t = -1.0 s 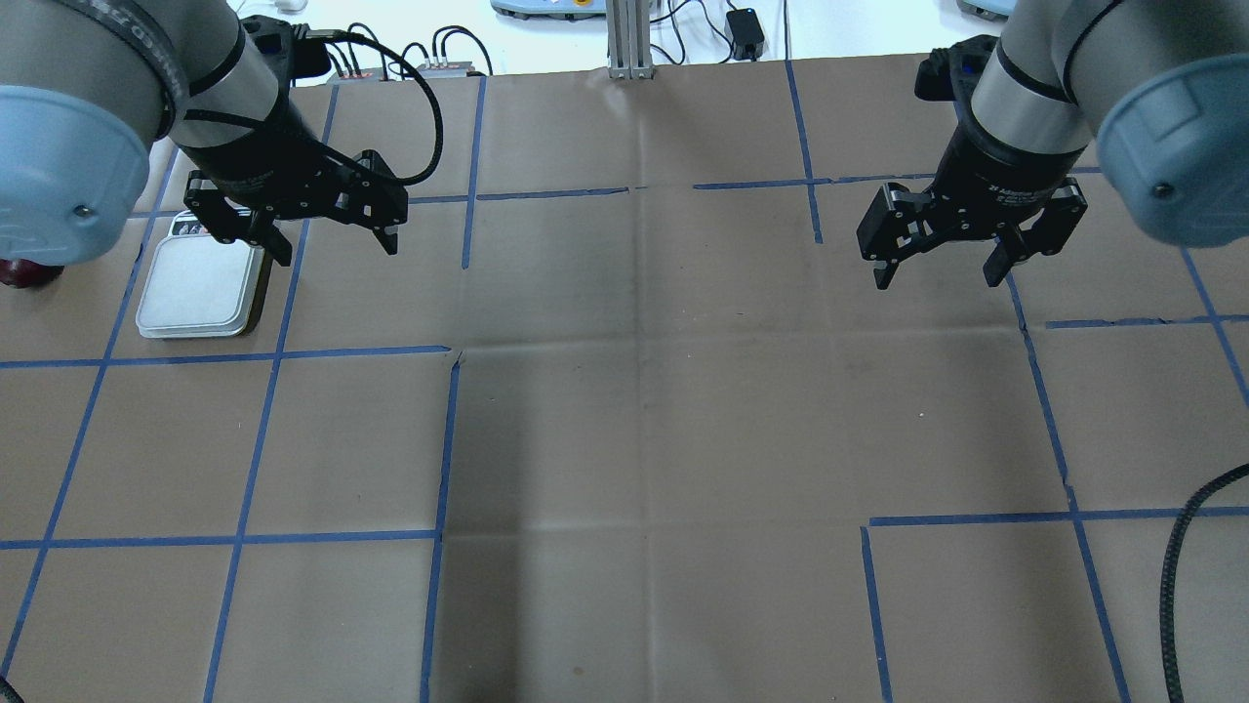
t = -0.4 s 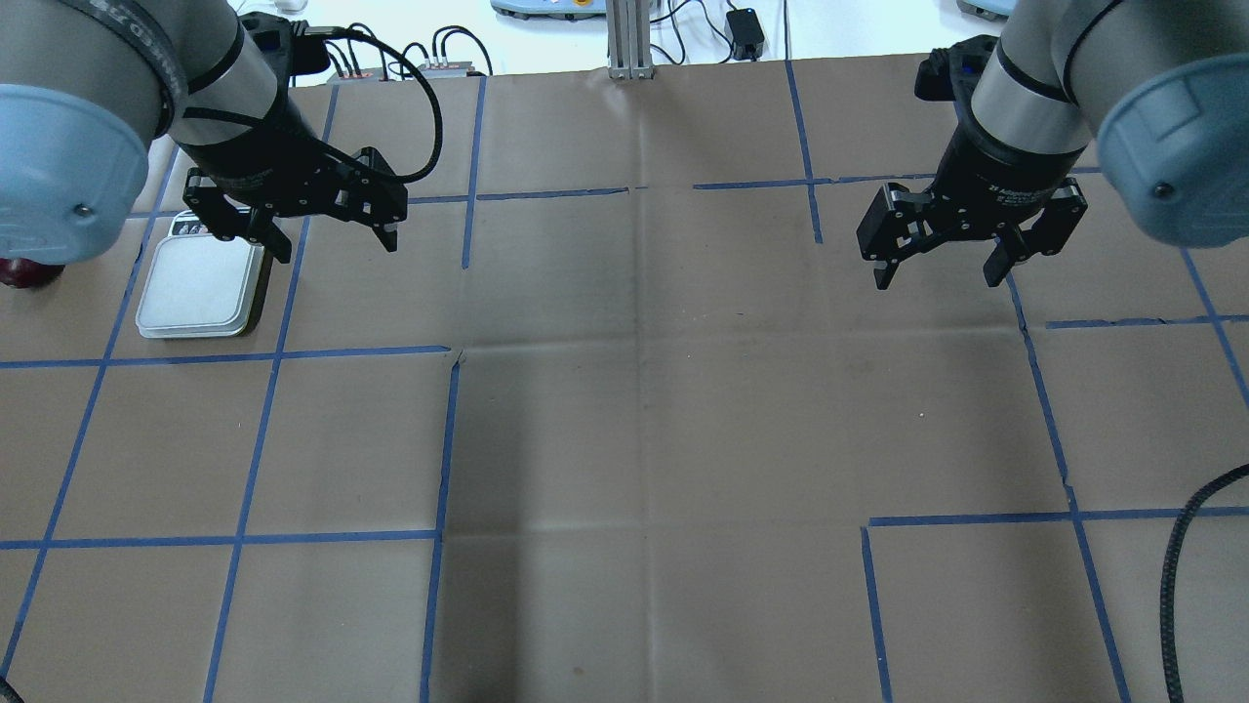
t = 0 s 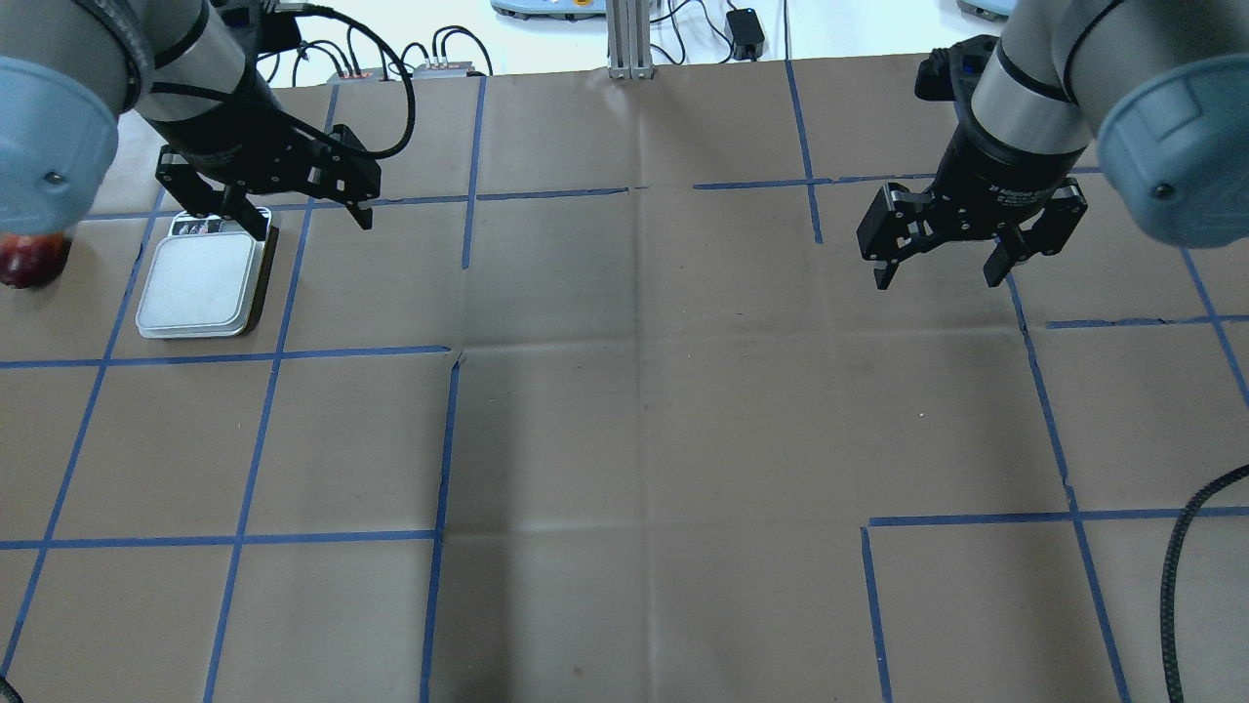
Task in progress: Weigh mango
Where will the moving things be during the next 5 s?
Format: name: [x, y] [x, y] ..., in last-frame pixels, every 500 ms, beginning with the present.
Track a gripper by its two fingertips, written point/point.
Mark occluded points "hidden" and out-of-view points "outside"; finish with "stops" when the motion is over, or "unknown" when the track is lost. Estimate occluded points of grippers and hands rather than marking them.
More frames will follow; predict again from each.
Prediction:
red-yellow mango: [31, 250] [31, 250] [31, 250] [31, 250] [31, 250] [31, 256] [29, 261] [8, 230] [21, 209] [114, 232] [173, 264]
robot's left gripper: [264, 238]/[365, 228] [84, 195]/[174, 183] outside/[17, 163] outside/[19, 167] outside/[53, 212] [26, 248]/[77, 245] [29, 256]/[67, 254] outside/[27, 220] [6, 197]/[46, 191] [116, 214]/[158, 205] [170, 261]/[212, 255]

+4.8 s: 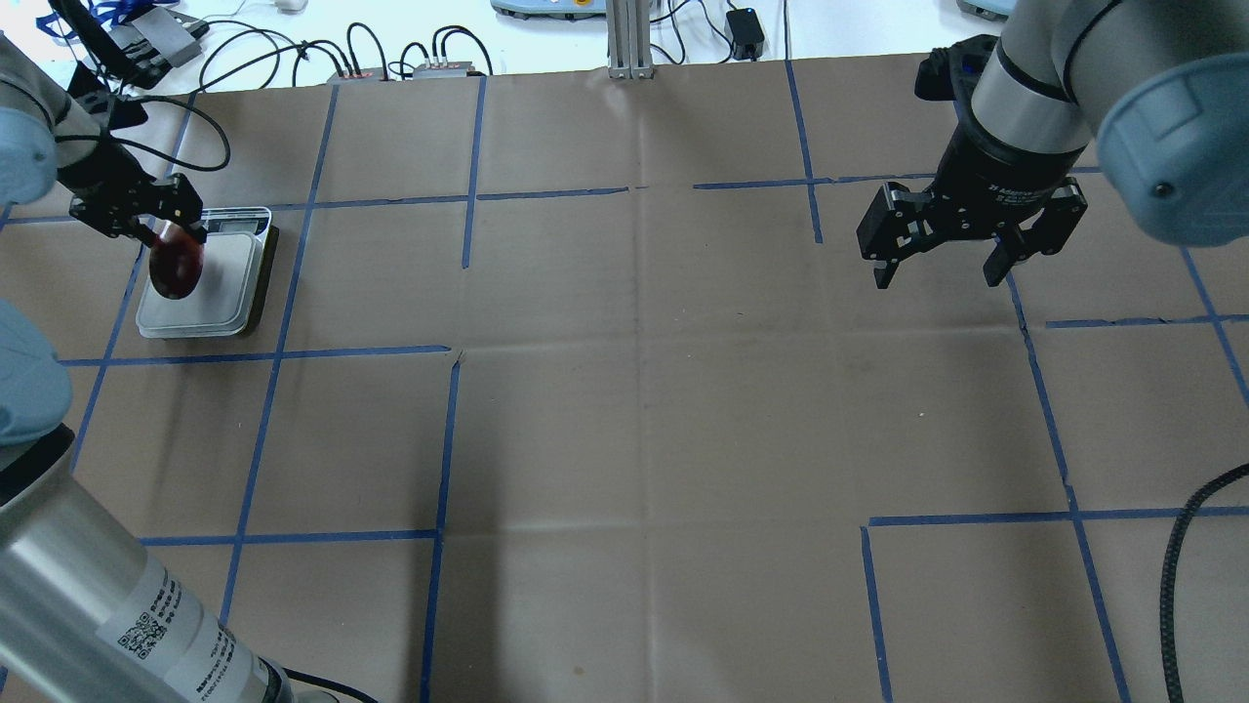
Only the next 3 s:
robot's left gripper: [165, 251]/[206, 244] [152, 254]/[213, 247] [131, 244]/[201, 235] [136, 232]/[211, 219] [178, 208]/[267, 191] [284, 244]/[384, 232] [308, 257]/[408, 250]

